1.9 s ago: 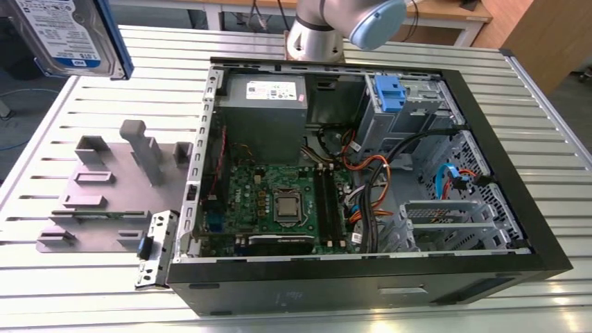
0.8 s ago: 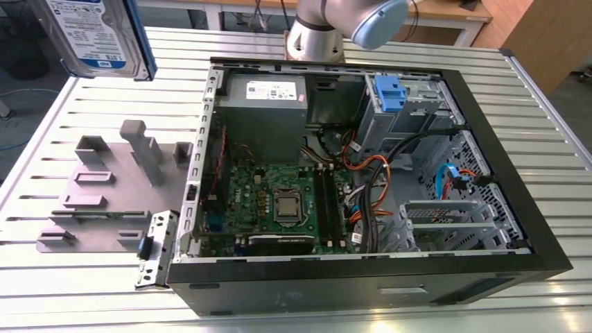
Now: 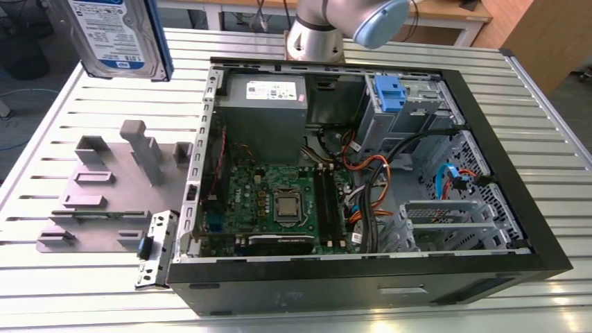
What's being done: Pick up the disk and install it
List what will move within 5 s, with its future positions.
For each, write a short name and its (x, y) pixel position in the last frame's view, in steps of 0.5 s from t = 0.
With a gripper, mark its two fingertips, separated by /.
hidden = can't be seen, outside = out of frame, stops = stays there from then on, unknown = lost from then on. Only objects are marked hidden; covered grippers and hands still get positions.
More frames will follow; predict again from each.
hard disk in blue caddy: (112, 22) (125, 23) (138, 23) (151, 24) (164, 24) (175, 24) (186, 25) (197, 25) (208, 26) (221, 26) (234, 27)

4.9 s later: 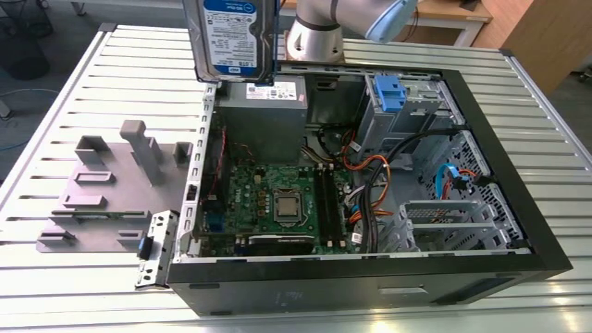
hard disk in blue caddy: (231, 27) (246, 27) (260, 28) (273, 29) (285, 29) (296, 30) (307, 31) (318, 31) (327, 32) (334, 32) (336, 32)
gripper: outside outside outside outside outside outside outside outside/(322, 0) outside/(331, 1) outside/(338, 1) outside/(342, 1)

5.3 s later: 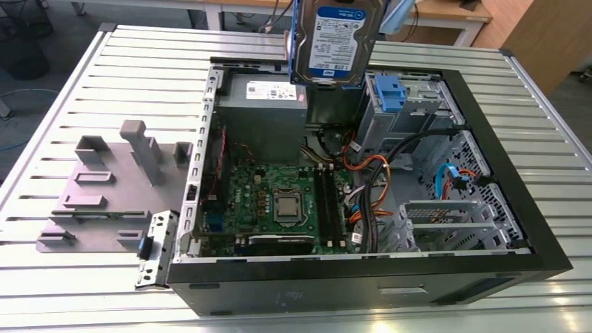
hard disk in blue caddy: (338, 32) (338, 33) (339, 34) (340, 40) (342, 45) (343, 50) (345, 56) (347, 62) (348, 68) (350, 74) (352, 80)
gripper: outside/(342, 1) outside/(343, 1) outside/(343, 4) outside/(344, 7) (343, 1)/(346, 12) (345, 7)/(348, 19) (347, 12)/(349, 24) (348, 17)/(351, 30) (350, 23)/(353, 36) (351, 29)/(355, 42) (353, 35)/(357, 50)

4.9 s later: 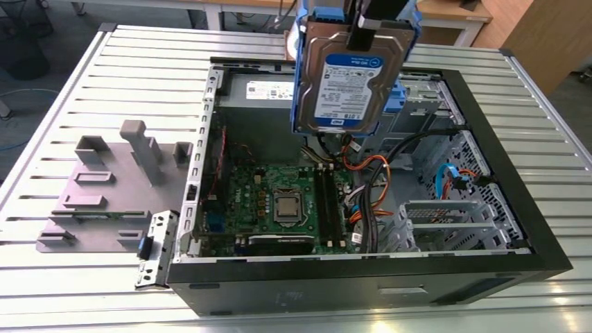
hard disk in blue caddy: (352, 79) (354, 87) (356, 96) (358, 105) (361, 114) (363, 120) (365, 127) (367, 134) (369, 140) (378, 142) (388, 143)
gripper: (353, 34)/(356, 48) (355, 41)/(359, 56) (357, 49)/(361, 65) (360, 59)/(364, 76) (363, 69)/(367, 86) (366, 79)/(371, 98) (369, 88)/(374, 108) (371, 96)/(376, 116) (371, 96)/(376, 116) (373, 96)/(379, 117) (388, 97)/(395, 118)

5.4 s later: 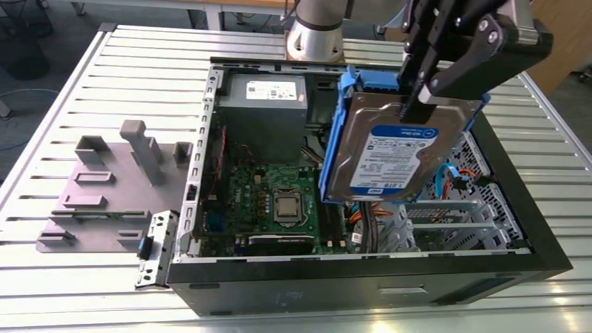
hard disk in blue caddy: (397, 143) (416, 145) (435, 146) (450, 147) (462, 150) (472, 153) (477, 156) (482, 159) (487, 163) (490, 165) (491, 167)
gripper: (404, 98)/(412, 119) (424, 100)/(433, 120) (444, 102)/(454, 122) (461, 104)/(472, 124) (474, 107)/(485, 127) (483, 111)/(495, 131) (487, 116)/(499, 136) (493, 120)/(505, 140) (501, 124)/(513, 143) (504, 126)/(516, 146) (505, 128)/(517, 148)

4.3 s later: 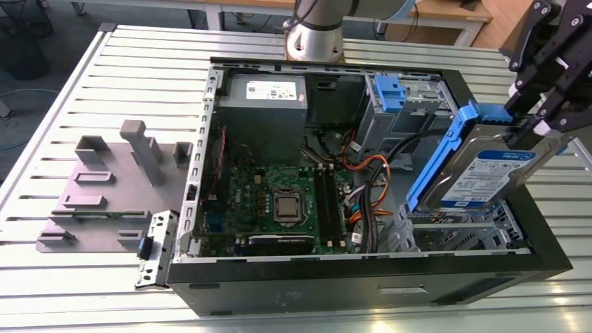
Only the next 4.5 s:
hard disk in blue caddy: (490, 165) (491, 166) (491, 168) (492, 169) (491, 170) (491, 170) (490, 171) (488, 174) (486, 176) (483, 180)
gripper: (503, 126)/(515, 145) (505, 127)/(517, 147) (505, 129)/(517, 148) (506, 130)/(518, 150) (506, 131)/(518, 151) (505, 132)/(517, 151) (503, 132)/(516, 151) (503, 132)/(515, 152) (499, 137)/(511, 156) (493, 143)/(505, 162)

